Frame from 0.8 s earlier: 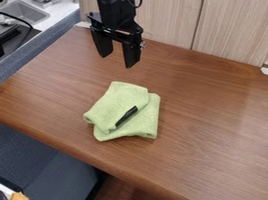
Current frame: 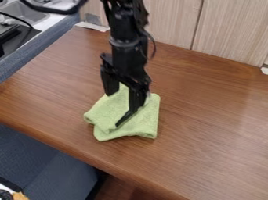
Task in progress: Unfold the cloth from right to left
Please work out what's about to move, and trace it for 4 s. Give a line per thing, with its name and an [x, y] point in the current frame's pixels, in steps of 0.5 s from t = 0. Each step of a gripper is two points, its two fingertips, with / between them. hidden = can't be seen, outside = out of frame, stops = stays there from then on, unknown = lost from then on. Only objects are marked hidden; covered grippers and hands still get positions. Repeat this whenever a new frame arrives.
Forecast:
light green cloth: [124, 111] [124, 112] [124, 112] [123, 110] [118, 101] [110, 95] [108, 96] stops
black robot gripper: [111, 94]/[135, 111] [113, 105]/[129, 117] [116, 117]/[124, 122] [114, 117]/[119, 119] [98, 84]/[102, 85] [80, 72]/[84, 73] [70, 73]/[85, 77] [63, 69]/[89, 75] [61, 55]/[88, 62]

